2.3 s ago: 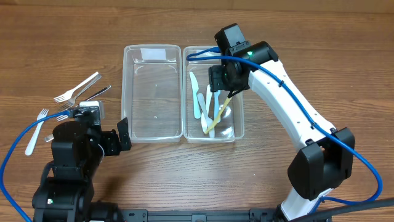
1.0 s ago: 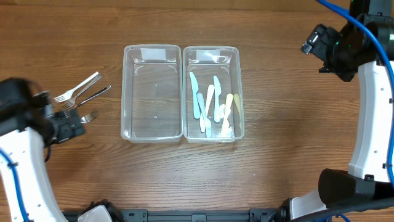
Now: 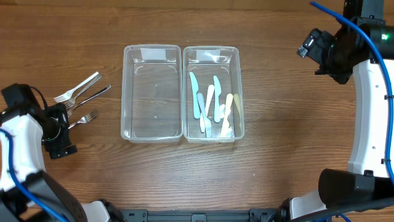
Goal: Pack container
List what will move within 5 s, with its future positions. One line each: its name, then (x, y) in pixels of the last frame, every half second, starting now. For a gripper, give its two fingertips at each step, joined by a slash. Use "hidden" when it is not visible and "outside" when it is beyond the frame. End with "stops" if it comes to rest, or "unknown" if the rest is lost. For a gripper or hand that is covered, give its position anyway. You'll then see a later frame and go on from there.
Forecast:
small metal fork: (73, 125) (73, 125) (73, 125) (73, 127) (75, 129) (74, 124) (68, 102) (117, 94) (163, 94) (166, 96) (167, 96)
robot's left gripper: (75, 149)/(66, 119) (83, 143)/(74, 118) (88, 142)/(78, 117) (87, 138)/(81, 124) (86, 131)/(85, 129) (85, 129)/(85, 129) (69, 110)/(69, 110) (140, 70)/(140, 70) (161, 90)/(161, 90) (130, 85)/(158, 89) (12, 125)/(56, 105)

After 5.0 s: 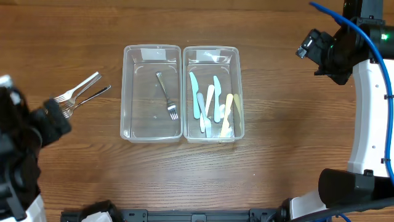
pale blue plastic fork: hidden (36, 132) (36, 132) (36, 132) (37, 131) (38, 129) (38, 129) (38, 129) (41, 129) (44, 129) (68, 115)
robot's left gripper: (10, 130)/(54, 110) (19, 108)/(54, 100) (30, 107)/(63, 113) (26, 124)/(56, 126) (24, 122)/(54, 124) (32, 111)/(58, 112) (37, 118)/(63, 117) (41, 119)/(56, 119) (44, 119)/(53, 119) (46, 119)/(51, 119) (41, 106)/(47, 105)

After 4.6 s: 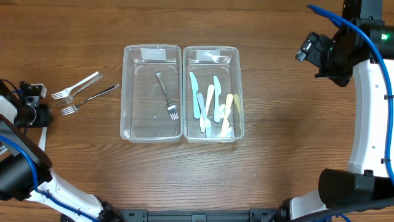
pale blue plastic fork: (44, 129) (79, 107) (134, 69) (144, 87) (154, 104) stops
robot's left gripper: (46, 119)/(51, 119) (38, 91)/(43, 90) (146, 47)/(152, 50) (156, 78)/(162, 78) (149, 79)/(166, 81) (74, 41)/(109, 56) (69, 83)/(94, 87) (81, 94)/(104, 101) (80, 102)/(103, 109) (84, 104)/(97, 108) (89, 105)/(93, 106)

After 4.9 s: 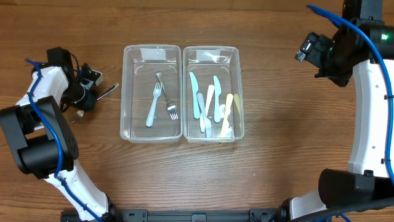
long dark-handled metal fork: (93, 103) (91, 102) (91, 87) (118, 90) (146, 93) (154, 89) stops
silver metal fork: hidden hidden (79, 91) (79, 91) (79, 91) (79, 91) (79, 91) (79, 91) (80, 91) (84, 93) (88, 95)
robot's left gripper: (89, 105)/(93, 107) (91, 106)/(91, 106) (94, 84)/(94, 85) (121, 59)/(121, 59) (152, 89)/(152, 89) (135, 69)/(153, 72) (55, 53)/(84, 55) (71, 81)/(96, 86) (72, 82)/(98, 90) (79, 91)/(103, 99) (87, 97)/(99, 101)

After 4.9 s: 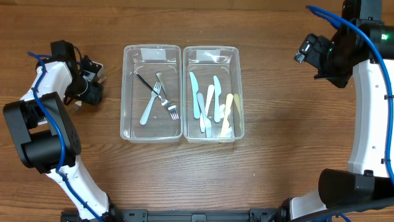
silver metal fork: (87, 95) (92, 97) (91, 96) (102, 90) (136, 87) (164, 104) stops
robot's left gripper: (86, 96)/(100, 100) (90, 99)/(95, 101) (92, 100)/(92, 100) (81, 83)/(81, 83) (140, 81)/(140, 81) (156, 96)/(161, 95) (87, 55)/(109, 51) (52, 101)/(57, 69) (57, 86)/(65, 55) (29, 56)/(64, 60) (52, 50)/(77, 70)

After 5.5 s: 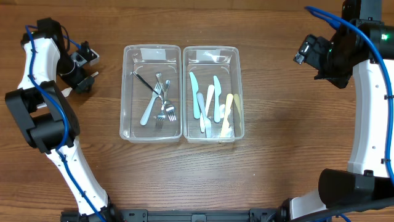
white plastic fork: (75, 86) (75, 86) (76, 88) (76, 88) (78, 61) (130, 76) (158, 90) (157, 99) stops
robot's left gripper: (71, 74)/(89, 90) (67, 86)/(83, 98) (73, 90)/(78, 93) (75, 91)/(75, 91) (66, 52)/(66, 52) (137, 75)/(137, 75) (159, 93)/(159, 93) (154, 93)/(164, 93) (107, 35)/(145, 31) (82, 53)/(125, 52) (74, 118)/(116, 115)
robot's right gripper: (297, 58)/(325, 74) (297, 58)/(325, 74) (297, 58)/(325, 74) (297, 58)/(325, 74) (297, 59)/(325, 75) (297, 60)/(325, 76) (296, 60)/(324, 76) (296, 59)/(324, 76) (300, 28)/(330, 44) (301, 50)/(333, 66) (303, 115)/(337, 127)

